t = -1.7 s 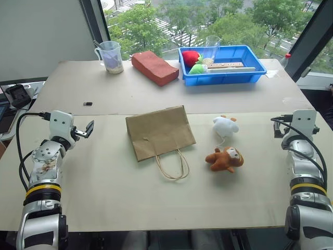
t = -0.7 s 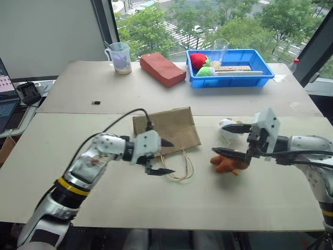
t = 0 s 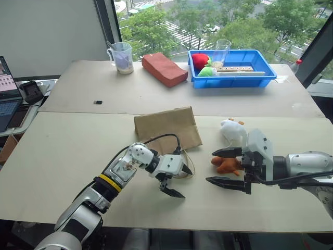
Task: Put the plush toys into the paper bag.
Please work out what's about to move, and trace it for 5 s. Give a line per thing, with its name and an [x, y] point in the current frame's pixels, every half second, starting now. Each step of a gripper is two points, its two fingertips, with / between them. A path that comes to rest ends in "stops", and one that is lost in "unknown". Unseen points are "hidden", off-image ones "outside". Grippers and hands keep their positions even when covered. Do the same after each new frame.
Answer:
brown paper bag: [168, 133] [172, 127] [172, 121] [166, 117] [159, 113] [156, 114] [159, 118] [162, 116] [163, 116] [164, 116] [160, 119]
brown plush toy: [231, 162] [231, 162] [230, 162] [229, 161] [228, 160] [227, 160] [226, 160] [227, 161] [228, 160] [213, 149] [178, 131]
white plush toy: [233, 130] [233, 130] [232, 130] [231, 129] [229, 128] [227, 127] [225, 127] hidden [229, 128] stops
left gripper: [185, 198]/[193, 174] [189, 171]/[191, 161] [187, 138]/[185, 134] [182, 96]/[180, 93] [176, 54]/[175, 51] [174, 45]/[172, 43] [175, 82]/[174, 80] [175, 96]/[174, 93] [175, 97]/[173, 94] [175, 96]/[173, 94] [179, 87]/[177, 85]
right gripper: [205, 179]/[212, 154] [207, 173]/[215, 149] [205, 165]/[216, 145] [187, 153]/[197, 137] [169, 140]/[178, 129] [159, 132]/[168, 125] [165, 130]/[174, 124] [189, 137]/[199, 127] [223, 164]/[233, 153] [212, 150]/[216, 143] [180, 130]/[183, 124]

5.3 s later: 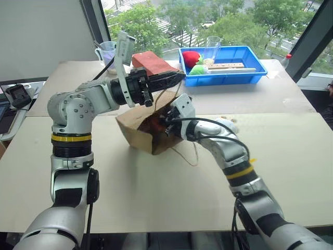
brown paper bag: [153, 123] [154, 127] [155, 123] [155, 125] [155, 126] [156, 127] [156, 128] [157, 130] [160, 129] [166, 127] [172, 125]
brown plush toy: [159, 123] [158, 132] [158, 131] [157, 132] [158, 132] hidden hidden [162, 133] hidden hidden hidden
white plush toy: [226, 127] [226, 127] [227, 128] [208, 128] [185, 131] [164, 135] [165, 139] [165, 142] [166, 139] [168, 132] [169, 124]
left gripper: [186, 76]/[184, 73] [183, 74]/[181, 72] [176, 79]/[174, 76] [179, 82]/[177, 79] [181, 85]/[179, 82] [183, 87]/[181, 84] [183, 89]/[181, 87] [183, 91]/[181, 89] [188, 88]/[186, 86] [196, 83]/[194, 81] [205, 79]/[203, 76]
right gripper: [158, 121]/[162, 115] [158, 127]/[168, 113] [221, 132]/[235, 121] [203, 133]/[214, 124] [182, 134]/[190, 127] [162, 138]/[169, 131] [167, 157]/[174, 148] [172, 175]/[179, 164] [173, 164]/[177, 157] [172, 145]/[175, 140] [171, 125]/[174, 123]

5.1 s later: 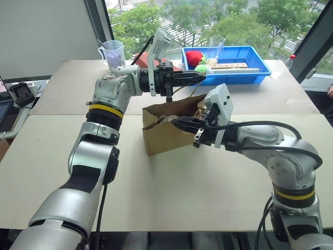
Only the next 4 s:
brown paper bag: [173, 124] [170, 124] [172, 124] [174, 125] [175, 126] [176, 125] [178, 124] [183, 146] [185, 145]
left gripper: [207, 78]/[204, 75] [175, 89]/[168, 75] [150, 128]/[140, 110] [154, 131]/[147, 117] [158, 129]/[153, 122] [161, 125]/[159, 124] [161, 123]/[158, 122] [159, 141]/[156, 135] [138, 134]/[132, 114]
right gripper: [171, 121]/[173, 119] [172, 118]/[175, 116] [174, 118]/[176, 116] [175, 117]/[177, 115] [174, 117]/[177, 115] [176, 115]/[180, 109] [190, 112]/[198, 89] [213, 122]/[221, 93] [222, 124]/[232, 102]

